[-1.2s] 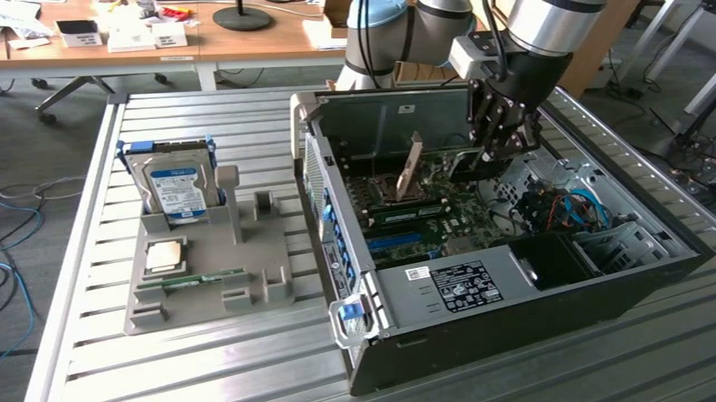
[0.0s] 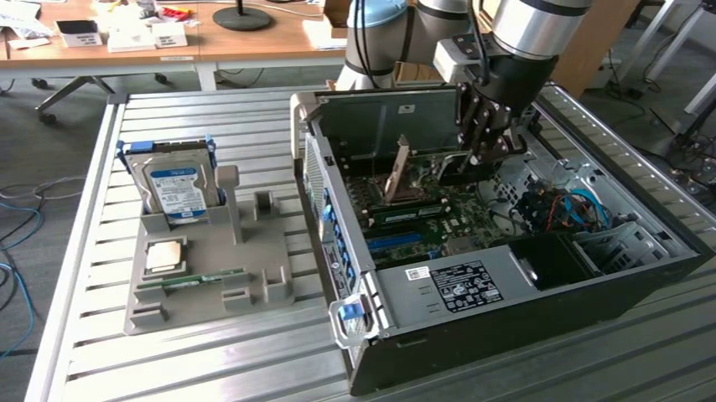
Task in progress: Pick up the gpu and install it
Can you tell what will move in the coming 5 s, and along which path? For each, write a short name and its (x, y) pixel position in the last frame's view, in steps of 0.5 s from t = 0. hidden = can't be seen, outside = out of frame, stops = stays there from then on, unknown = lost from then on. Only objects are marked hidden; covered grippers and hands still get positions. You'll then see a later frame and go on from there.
graphics card with metal bracket: (436, 178) (434, 179) (431, 180) (429, 181) (426, 182) stops

